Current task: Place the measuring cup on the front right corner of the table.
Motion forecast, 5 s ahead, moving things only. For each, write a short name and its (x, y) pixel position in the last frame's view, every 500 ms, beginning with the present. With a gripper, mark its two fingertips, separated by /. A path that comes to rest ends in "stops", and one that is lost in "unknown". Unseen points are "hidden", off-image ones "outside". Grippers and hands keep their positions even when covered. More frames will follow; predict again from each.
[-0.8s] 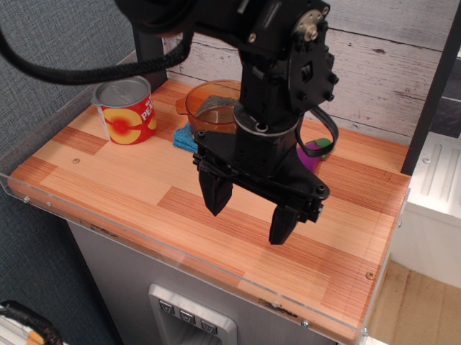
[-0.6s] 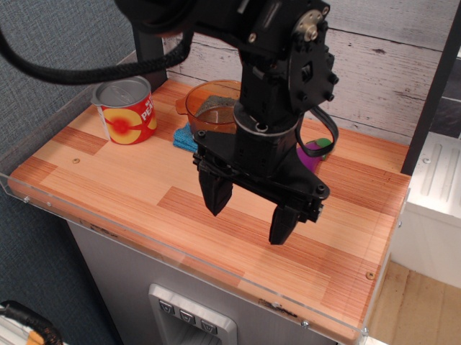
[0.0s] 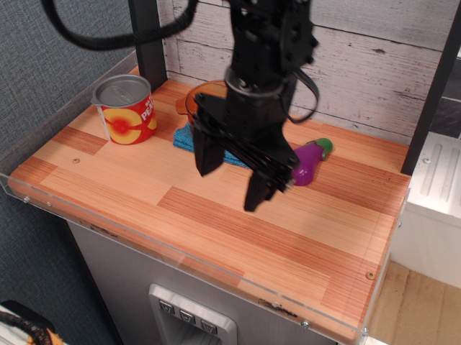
orange transparent measuring cup: (222, 114) (222, 114) (222, 114) (222, 114) (220, 111) (214, 108) (215, 110) (218, 112) (236, 128) (271, 171) (297, 222)
blue folded cloth: (229, 131) (229, 131) (229, 131) (229, 131) (228, 128) (224, 124) stops
black robot gripper: (203, 175)/(250, 210) (208, 122)/(235, 153) (212, 103)/(230, 132) (216, 111)/(232, 138) (219, 123)/(228, 138) (219, 131)/(223, 136) (224, 136)/(229, 139) (231, 141)/(237, 145) (251, 161)/(258, 166) (284, 209)/(291, 215) (306, 262)/(315, 269)

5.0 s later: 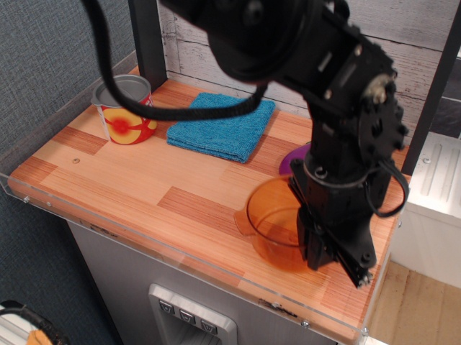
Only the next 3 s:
orange transparent measuring cup: (297, 222) (309, 241) (318, 244) (316, 248) stops
black robot gripper: (306, 262)/(315, 269) (318, 285)/(326, 293) (324, 289)/(334, 301) (305, 255)/(336, 298) (285, 183)/(326, 222) (269, 117)/(318, 149) (282, 94)/(333, 114)

